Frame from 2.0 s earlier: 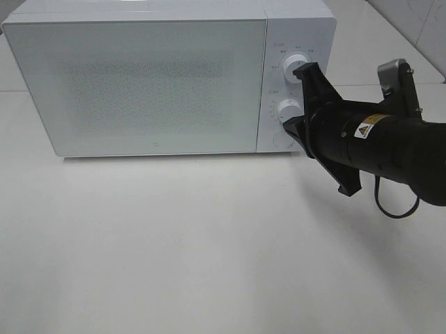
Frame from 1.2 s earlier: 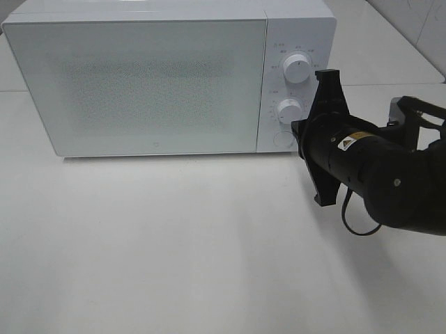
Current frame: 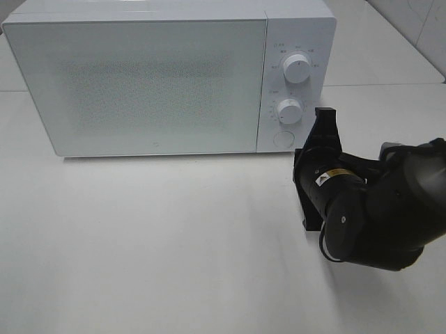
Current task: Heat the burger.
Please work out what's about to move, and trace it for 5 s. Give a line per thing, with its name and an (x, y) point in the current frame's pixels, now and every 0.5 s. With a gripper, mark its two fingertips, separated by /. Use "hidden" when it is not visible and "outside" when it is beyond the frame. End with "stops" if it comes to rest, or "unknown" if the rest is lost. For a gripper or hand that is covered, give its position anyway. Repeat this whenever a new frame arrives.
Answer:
white microwave door: (143, 87) (143, 87) (143, 87) (143, 87) (143, 87) (143, 87) (143, 87) (141, 97) (119, 121) (85, 148) (82, 150)
right gripper: (297, 149)/(297, 154) (292, 144)/(292, 149) (288, 140)/(288, 145) (284, 136)/(284, 141) stops

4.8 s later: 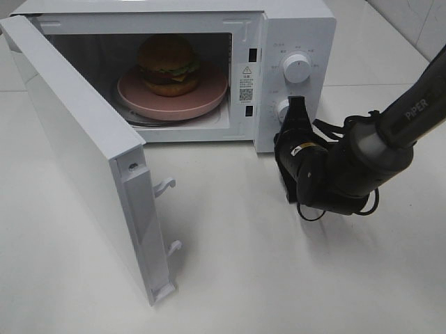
right gripper: (282, 136)/(282, 141) (284, 138)/(284, 143) (284, 145)/(285, 149) (284, 145)/(286, 149) (283, 160)/(287, 163) (278, 174)/(284, 176) (290, 159)/(296, 161) (299, 137)/(308, 142) (305, 111)/(321, 138) (288, 98)/(303, 141) (256, 89)/(269, 136)

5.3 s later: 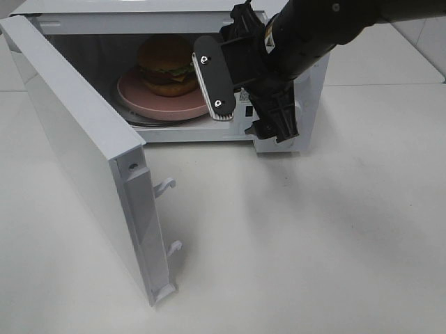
pink plate: (173, 91) (173, 91) (173, 91) (173, 91) (173, 91) (173, 93) (172, 96) (171, 100) (169, 107) (166, 113) (176, 121)
burger with lettuce and cheese: (168, 65) (168, 65) (168, 65) (168, 65) (168, 65) (170, 68) (169, 71) (166, 75) (161, 79) (156, 83) (166, 89)
right gripper: (235, 85)/(246, 131) (215, 89)/(223, 134) (195, 94)/(201, 137) (187, 91)/(191, 135) (185, 92)/(189, 136) (182, 107)/(184, 126) (182, 113)/(183, 125) (184, 116)/(185, 126) (193, 116)/(194, 126) (202, 117)/(204, 126) (218, 122)/(220, 132)

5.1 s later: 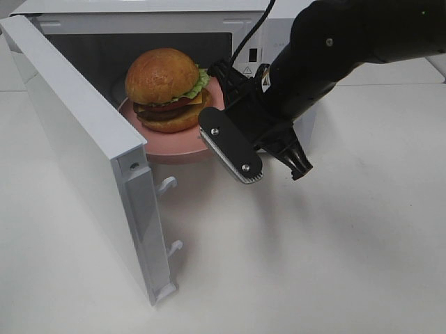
pink plate: (178, 122) (213, 129) (252, 137) (311, 151) (376, 145) hidden hidden hidden hidden hidden hidden
burger with lettuce and cheese: (169, 90) (204, 95) (242, 102) (299, 113) (371, 99) hidden hidden hidden hidden hidden hidden
right gripper: (222, 124)/(224, 133) (263, 133)/(264, 142) (308, 145)/(309, 155) (375, 165)/(375, 176) (445, 157)/(445, 168) outside outside outside outside (445, 238)/(445, 249) (443, 245)/(441, 256)

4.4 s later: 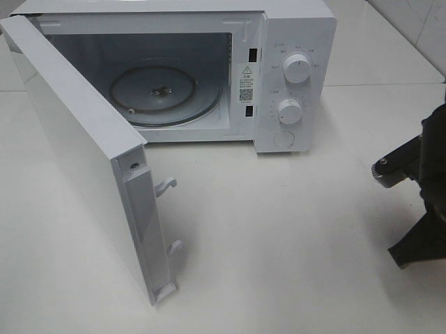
right gripper: (445, 237)/(445, 247) (444, 244)/(442, 255) (441, 251)/(437, 262) (436, 247)/(429, 261) (436, 223)/(421, 239) (445, 226)/(429, 238) outside outside outside outside outside

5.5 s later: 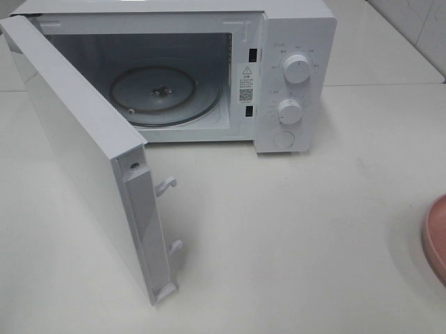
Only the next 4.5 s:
white microwave door: (82, 150) (82, 150) (82, 150) (82, 150) (82, 150) (99, 141) (130, 115) (143, 90) stops
left gripper: outside outside outside outside outside (37, 105)/(40, 112) (86, 87)/(88, 95) (133, 74)/(136, 81) (187, 74)/(190, 80) (241, 74)/(244, 79)

